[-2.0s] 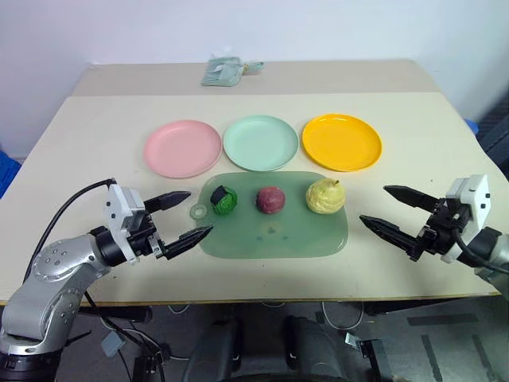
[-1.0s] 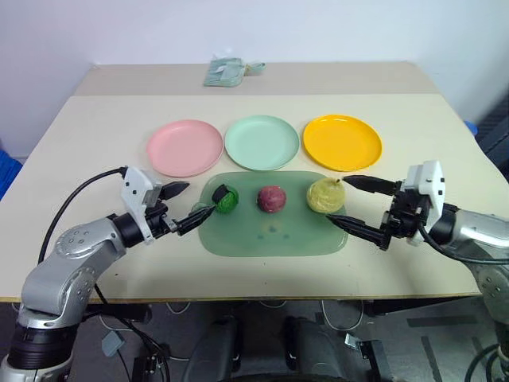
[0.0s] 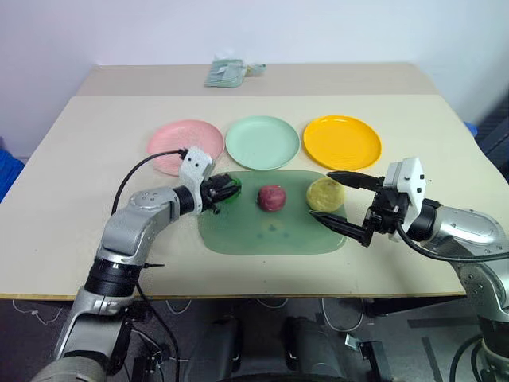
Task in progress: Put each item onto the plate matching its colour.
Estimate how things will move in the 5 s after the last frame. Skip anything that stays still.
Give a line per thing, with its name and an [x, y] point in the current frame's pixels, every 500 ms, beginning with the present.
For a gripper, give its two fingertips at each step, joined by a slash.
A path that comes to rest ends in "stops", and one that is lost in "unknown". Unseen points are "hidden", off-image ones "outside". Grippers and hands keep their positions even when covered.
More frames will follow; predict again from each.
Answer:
small green vegetable: [228, 189] [244, 117] [270, 139] [278, 149] [278, 149] [278, 149] [278, 149] [281, 149] stops
round dark red fruit: [271, 199] [277, 197] [276, 197] [275, 196] [286, 196] [290, 192] [293, 188] [296, 188] stops
left gripper: [231, 177]/[241, 187] [243, 106]/[255, 114] [251, 121]/[277, 133] [259, 174]/[274, 200] [276, 187]/[287, 208] [274, 182]/[285, 199] [273, 179]/[283, 193] [280, 178]/[293, 201] [271, 164]/[277, 196] [273, 159]/[276, 193] [291, 166]/[287, 199]
right gripper: [326, 174]/[309, 212] [340, 161]/[316, 197] [342, 159]/[316, 192] [336, 166]/[311, 199] [343, 171]/[317, 205] [363, 183]/[335, 215] [379, 192]/[348, 223] [380, 192]/[347, 224] [383, 191]/[349, 221] [387, 193]/[351, 221] [391, 198]/[352, 225]

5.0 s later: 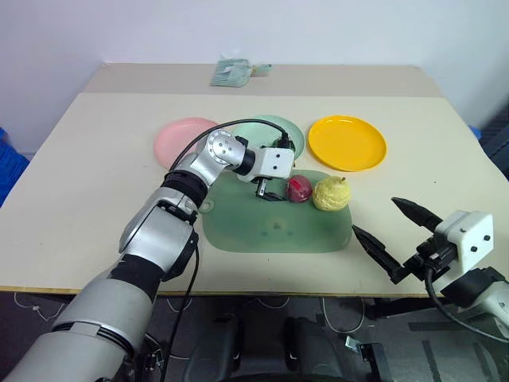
round dark red fruit: [299, 189] [309, 202] [309, 201] [309, 201] [310, 202] [292, 192] [244, 160] [205, 146] [199, 146] [193, 146] [188, 146]
yellow pear: [332, 194] [341, 197] [342, 195] [342, 195] [342, 195] [342, 195] [342, 195] [342, 195] [339, 196] [337, 197] [335, 197]
left gripper: [291, 166]/[287, 199] [292, 177]/[289, 202] [298, 179]/[293, 209] [306, 182]/[307, 214] [310, 187]/[313, 218] [289, 178]/[295, 204] [239, 151]/[252, 165] [189, 137]/[220, 141] [205, 153]/[228, 169] [221, 169]/[237, 197] [233, 181]/[244, 219]
right gripper: [391, 198]/[352, 225] [394, 200]/[354, 225] [391, 193]/[350, 221] [392, 195]/[352, 224] [397, 201]/[356, 229] [393, 199]/[353, 227] [383, 192]/[347, 222] [373, 186]/[341, 216] [360, 183]/[333, 209] [347, 180]/[325, 202] [336, 177]/[319, 196]

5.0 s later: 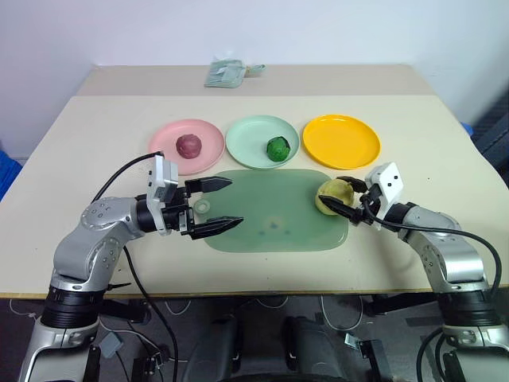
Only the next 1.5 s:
yellow pear: [335, 197] [341, 176] [347, 155] [351, 142]
left gripper: [233, 181]/[244, 219] [221, 180]/[239, 214] [210, 178]/[234, 209] [200, 174]/[228, 203]
right gripper: [336, 177]/[319, 196] [341, 153]/[320, 174] [346, 129]/[321, 153] [341, 154]/[318, 177]

